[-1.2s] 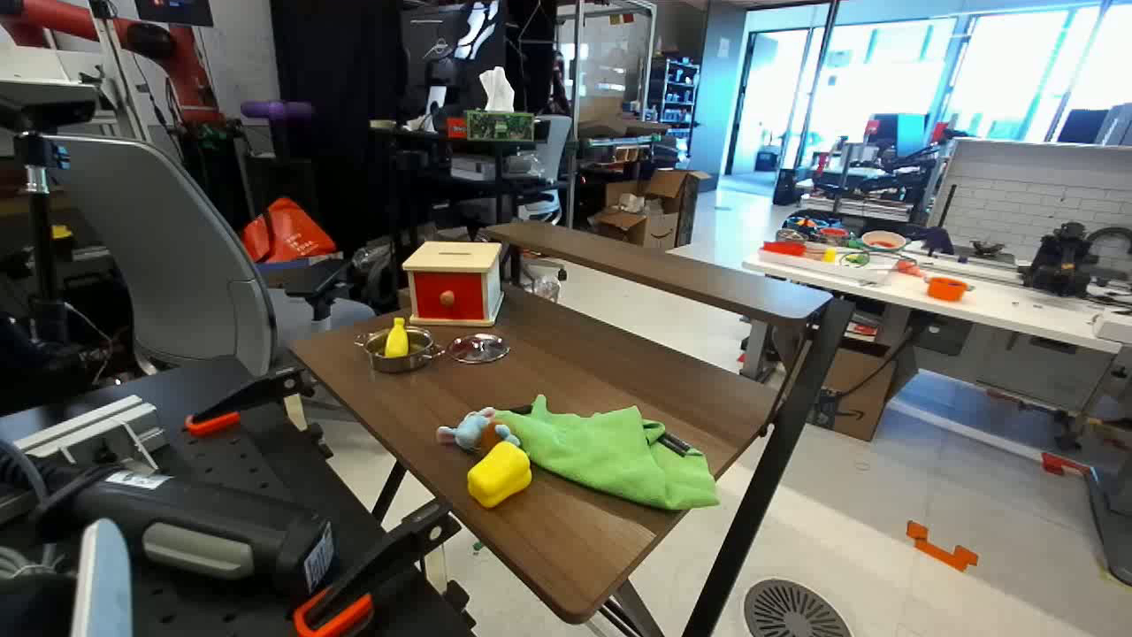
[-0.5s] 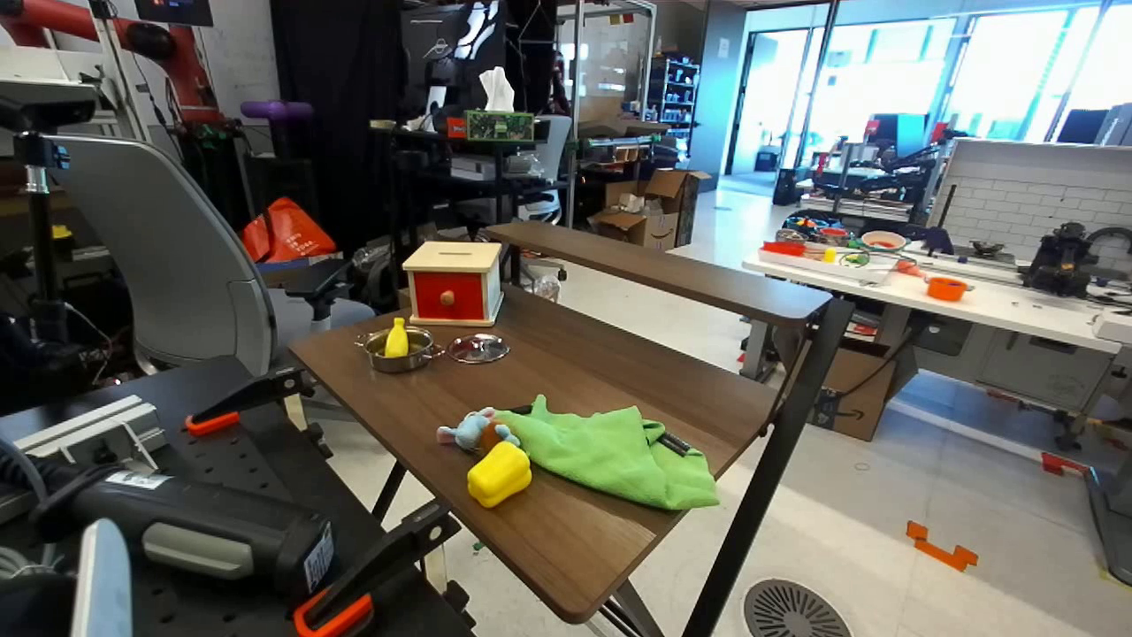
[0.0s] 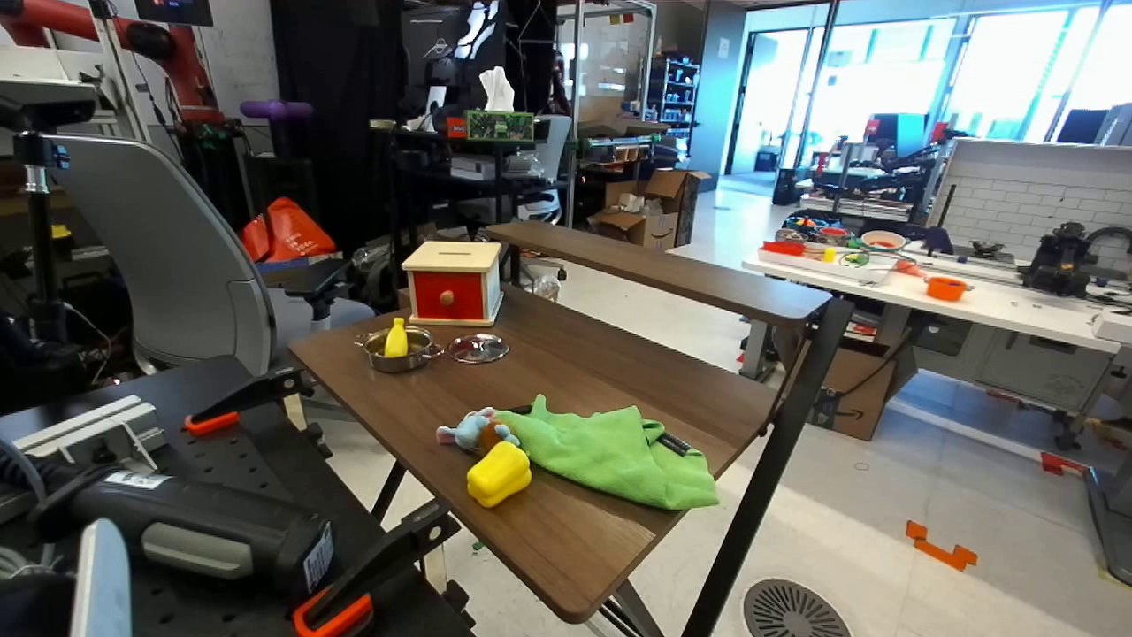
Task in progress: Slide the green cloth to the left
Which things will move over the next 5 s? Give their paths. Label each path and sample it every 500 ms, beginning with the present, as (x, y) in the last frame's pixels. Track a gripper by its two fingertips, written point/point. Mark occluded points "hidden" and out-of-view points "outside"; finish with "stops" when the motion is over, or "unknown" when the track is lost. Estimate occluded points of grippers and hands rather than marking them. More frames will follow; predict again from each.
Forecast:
green cloth: (610, 453) (610, 453) (610, 453) (610, 453) (610, 453) (610, 455) (609, 434) (609, 412) (589, 388) (574, 374) (561, 362)
robot gripper: outside outside (537, 324)/(599, 372) (559, 391)/(616, 442) (571, 420)/(625, 467) (568, 434)/(619, 482) (574, 417)/(622, 458) (580, 398)/(626, 432) (568, 378)/(617, 401) (554, 365)/(603, 384) (541, 353)/(589, 371)

